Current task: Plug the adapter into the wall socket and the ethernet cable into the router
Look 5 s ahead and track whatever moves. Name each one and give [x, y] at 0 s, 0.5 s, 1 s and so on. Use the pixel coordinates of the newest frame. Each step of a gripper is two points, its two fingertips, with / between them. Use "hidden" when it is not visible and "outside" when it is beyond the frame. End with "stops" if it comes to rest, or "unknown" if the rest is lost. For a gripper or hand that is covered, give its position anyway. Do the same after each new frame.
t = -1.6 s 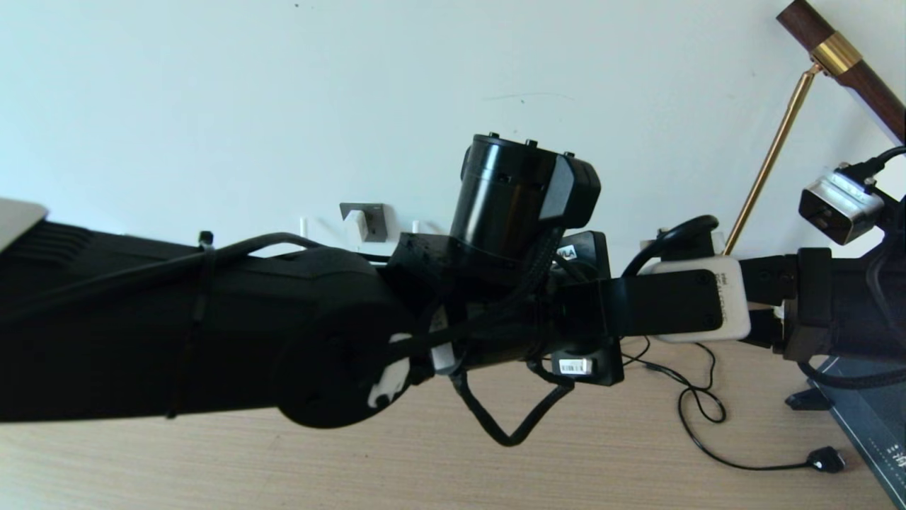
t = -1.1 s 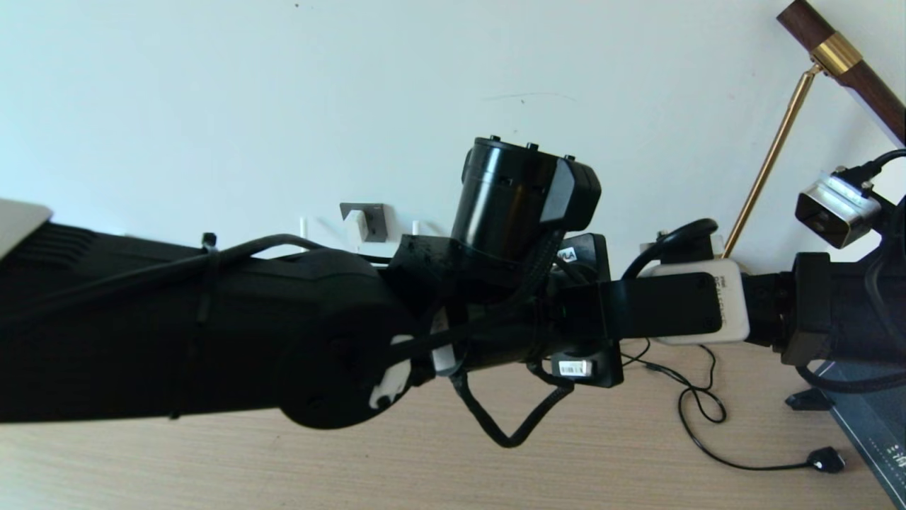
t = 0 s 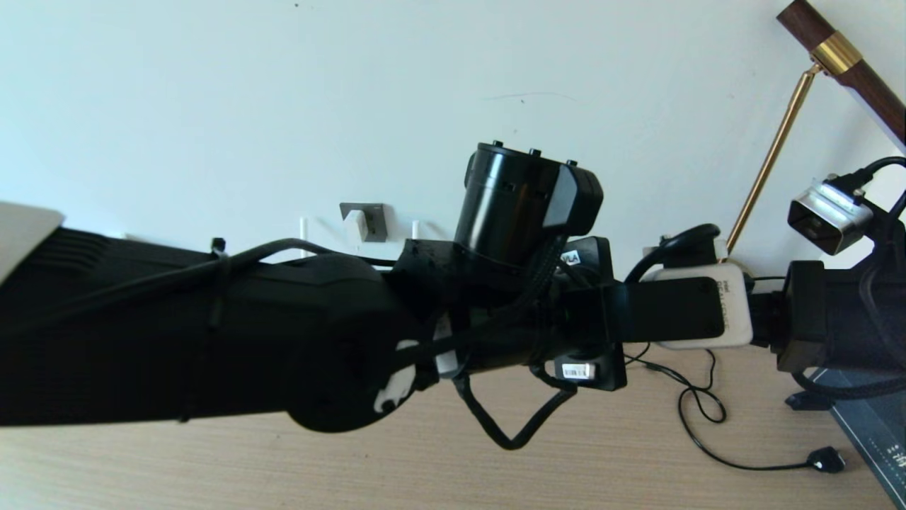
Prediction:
robot's left gripper: [649, 282]/[652, 304] [640, 255]/[652, 334] [577, 161]/[602, 260] [542, 176]/[569, 291] [562, 187]/[590, 305] [598, 205]/[618, 320] [606, 182]/[627, 294] [610, 179]/[632, 292] [621, 197]/[640, 314] [619, 205]/[637, 322] [619, 236]/[630, 315]
robot's right gripper: [664, 310]/[666, 314] [667, 288]/[668, 293] [632, 240]/[632, 249] [619, 238]/[619, 248] [618, 235]/[617, 246] [622, 237]/[621, 248] [625, 249]/[624, 260] stops

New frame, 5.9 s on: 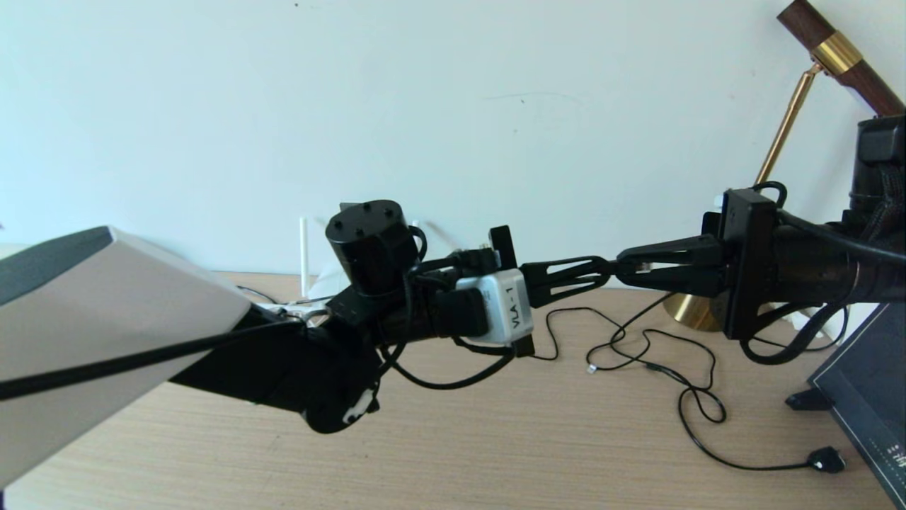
black ethernet cable: [484, 295] [484, 305] [424, 307] [333, 305] [282, 329] [253, 346] [234, 350] [229, 348] [235, 329] [253, 318] [255, 313]
robot's left gripper: [633, 279]/[634, 284] [633, 282]/[634, 287] [606, 276]/[607, 281] [519, 229]/[522, 231] [401, 262]/[404, 262] [355, 291]/[358, 291] [339, 328]/[342, 328] [343, 320]/[346, 320] [351, 322]/[354, 322] [355, 330]/[358, 330] [357, 330]/[359, 330]
robot's right gripper: [621, 257]/[621, 268] [620, 235]/[618, 282] [625, 235]/[623, 311] [672, 298]/[709, 338] [784, 382]/[864, 398] [904, 460]/outside outside outside outside stops

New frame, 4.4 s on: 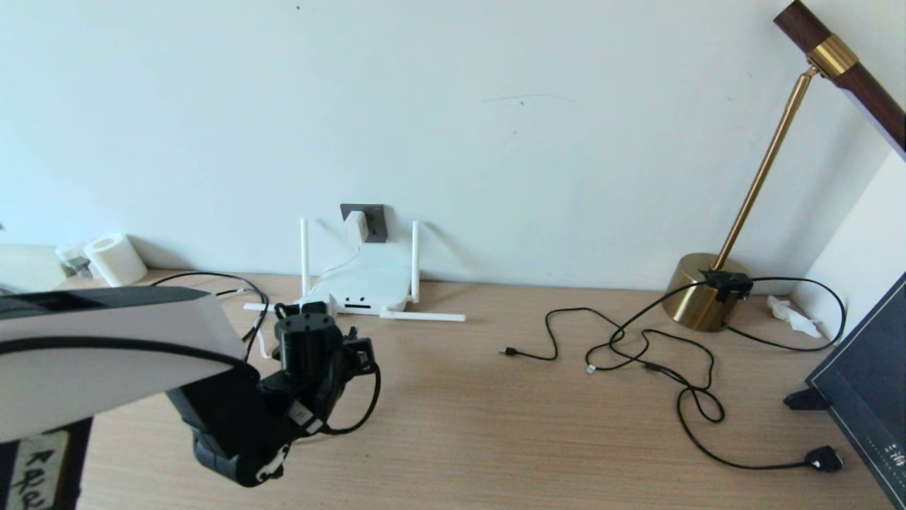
robot's left gripper: [355, 329]/[358, 329] [356, 332]/[358, 332] [357, 330]/[360, 330] [362, 324]/[364, 324] [363, 320]/[366, 321] [368, 315]/[370, 315] stops

